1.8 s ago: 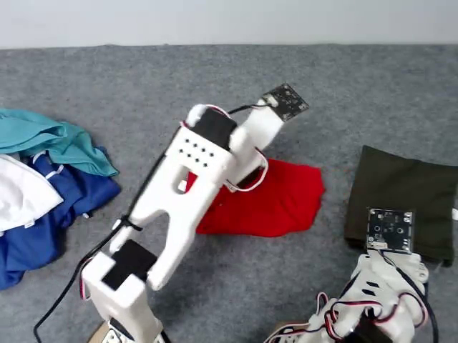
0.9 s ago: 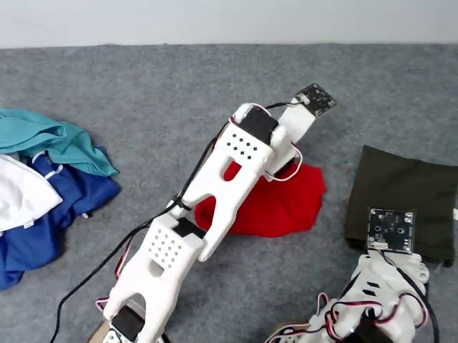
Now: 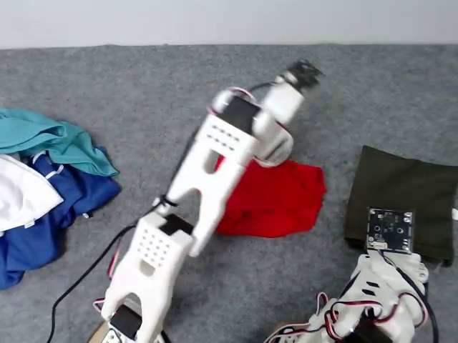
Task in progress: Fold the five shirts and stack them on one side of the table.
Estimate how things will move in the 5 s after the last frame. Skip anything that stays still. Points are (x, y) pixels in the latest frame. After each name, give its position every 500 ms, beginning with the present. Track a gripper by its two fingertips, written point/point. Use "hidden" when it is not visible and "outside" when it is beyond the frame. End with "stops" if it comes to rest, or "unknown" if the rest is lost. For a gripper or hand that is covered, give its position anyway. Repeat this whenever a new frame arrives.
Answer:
red shirt: (263, 194) (263, 194) (263, 194) (263, 194) (263, 194) (263, 194) (263, 195) (263, 197) (263, 202) (263, 202) (259, 203)
left gripper: (258, 156)/(269, 164) (226, 174)/(235, 181) (236, 183)/(243, 190) (246, 193)/(252, 200) (235, 182)/(241, 188) (271, 207)/(275, 214) (271, 210)/(275, 217) (253, 200)/(258, 206) (276, 234)/(280, 239) (238, 205)/(243, 210) (206, 191)/(211, 197)

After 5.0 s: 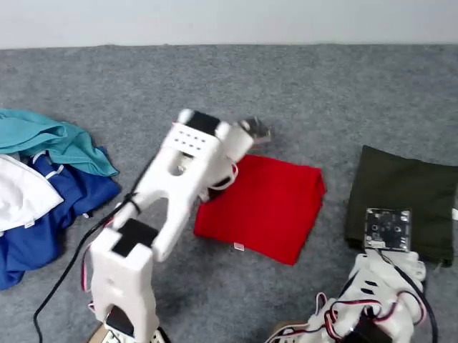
red shirt: (259, 203) (259, 203) (259, 203) (260, 202) (262, 201) (267, 197) (270, 194) (270, 194) (268, 193) (273, 170) (271, 170)
left gripper: (206, 191)/(211, 197) (146, 170)/(151, 173) (118, 162)/(123, 165) (111, 164)/(117, 167) (106, 165)/(112, 168) stops
right gripper: (371, 293)/(379, 294) (334, 233)/(343, 231) (318, 203)/(327, 201) (315, 195)/(323, 193) (314, 186)/(321, 185) (321, 176)/(327, 174) (316, 176)/(326, 175) (299, 195)/(316, 193) (295, 205)/(311, 202) (316, 161)/(323, 149) (309, 152)/(321, 141)

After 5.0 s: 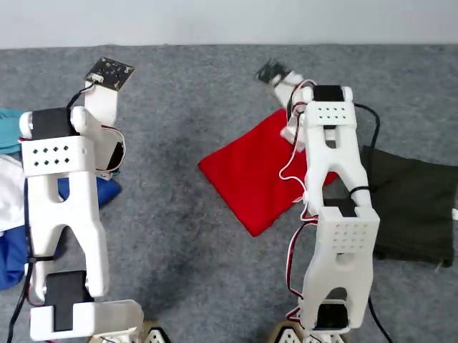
red shirt: (271, 170) (271, 170) (271, 170) (272, 166) (276, 164) (292, 170) (340, 183) (378, 190) (394, 199) (394, 204) (395, 204)
left gripper: (108, 168)/(114, 171) (107, 168)/(113, 171) (102, 169)/(108, 171) (94, 171)/(99, 172) (95, 170)/(101, 172) (121, 192)/(127, 194) (122, 200)/(127, 203) (122, 200)/(127, 203) (138, 204)/(144, 207) (156, 209)/(162, 212) (176, 212)/(181, 216)
right gripper: (309, 152)/(321, 141) (288, 146)/(306, 144) (269, 161)/(288, 166) (268, 170)/(283, 174) (282, 165)/(288, 166) (295, 162)/(301, 163) (343, 171)/(348, 172) (389, 181)/(395, 182) (409, 189)/(421, 190) (413, 191)/(431, 192) (394, 204)/(412, 205)

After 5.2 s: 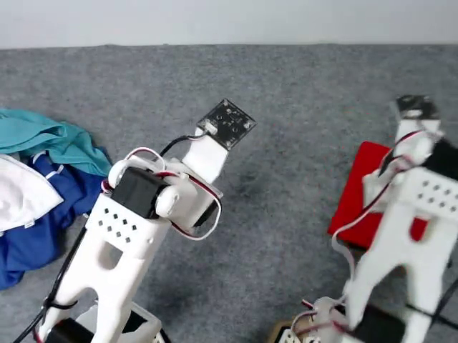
blue printed shirt: (47, 212) (47, 212) (47, 212) (45, 211) (62, 215) (98, 218) (157, 211) (182, 209) (182, 209) (182, 209) (184, 204)
white shirt: (23, 193) (23, 193) (23, 193) (23, 193) (27, 198) (35, 205) (41, 209) stops
left gripper: (186, 214)/(191, 219) (110, 190)/(126, 193) (88, 192)/(110, 195) (92, 173)/(105, 175) (131, 157)/(136, 160) (199, 156)/(204, 160) (255, 159)/(264, 165) (214, 183)/(239, 198) (176, 202)/(198, 214) (138, 222)/(158, 231) (128, 217)/(147, 225)
right gripper: (379, 213)/(397, 214) (355, 237)/(372, 237) (351, 245)/(367, 245) stops

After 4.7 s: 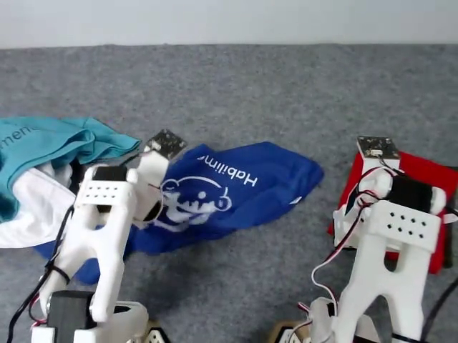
blue printed shirt: (182, 209) (185, 200) (187, 192) (188, 186) (185, 185) (184, 185) (180, 191) (178, 198) stops
left gripper: (123, 230)/(142, 237) (131, 209)/(151, 217) (138, 187)/(161, 196) (155, 179)/(178, 190) (190, 209)/(210, 222) (197, 213)/(206, 219) (168, 221)/(173, 225) (127, 226)/(145, 234) (102, 225)/(121, 232) (83, 225)/(101, 229) (78, 227)/(96, 229)
right gripper: (350, 247)/(366, 247) (350, 247)/(366, 247) (350, 247)/(366, 247) (350, 247)/(366, 247) (349, 250)/(365, 250) (347, 254)/(363, 254) (347, 254)/(363, 254) (347, 254)/(363, 254) (312, 250)/(328, 245) (274, 245)/(289, 236) (261, 237)/(276, 227)

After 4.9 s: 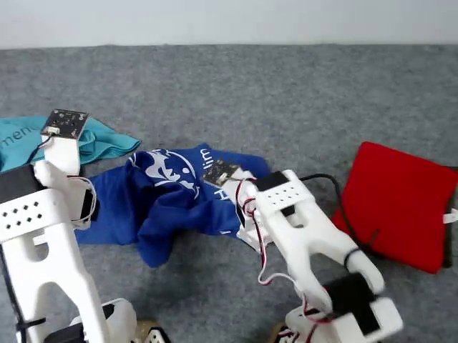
blue printed shirt: (178, 199) (180, 198) (181, 196) (187, 193) (194, 189) (196, 186) (198, 186) (197, 185) (196, 175) (197, 171) (198, 171)
left gripper: (77, 227)/(95, 229) (83, 224)/(100, 227) (88, 221)/(105, 224) (105, 215)/(119, 218) (125, 208)/(136, 211) (126, 156)/(137, 159) (149, 202)/(160, 207) (152, 213)/(163, 218) (149, 173)/(159, 178) (155, 164)/(166, 170) (166, 186)/(176, 193)
right gripper: (258, 244)/(273, 234) (275, 209)/(285, 201) (291, 174)/(297, 169) (302, 158)/(307, 154) (312, 147)/(317, 143) (321, 143)/(326, 139) (326, 142)/(331, 138) (325, 143)/(330, 138) (320, 144)/(325, 139) stops

